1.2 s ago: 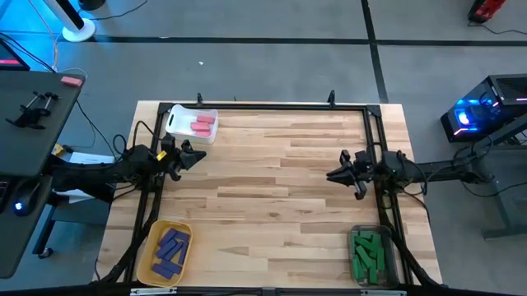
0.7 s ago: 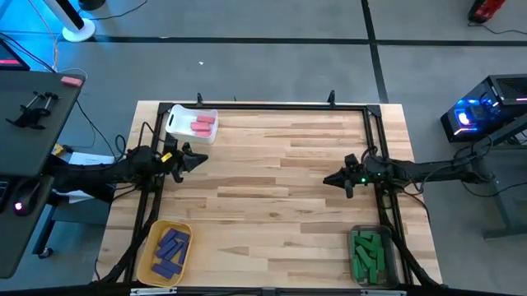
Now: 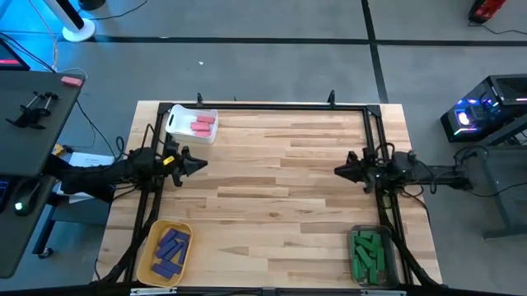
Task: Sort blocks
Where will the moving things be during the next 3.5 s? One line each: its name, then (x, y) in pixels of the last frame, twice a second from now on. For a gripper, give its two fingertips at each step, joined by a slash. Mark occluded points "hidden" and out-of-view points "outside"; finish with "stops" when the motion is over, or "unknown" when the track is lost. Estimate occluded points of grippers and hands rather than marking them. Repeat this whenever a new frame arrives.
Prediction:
robot's left gripper: (208, 164)/(208, 164) (208, 165)/(208, 165) (208, 171)/(208, 171) (207, 177)/(207, 177) stops

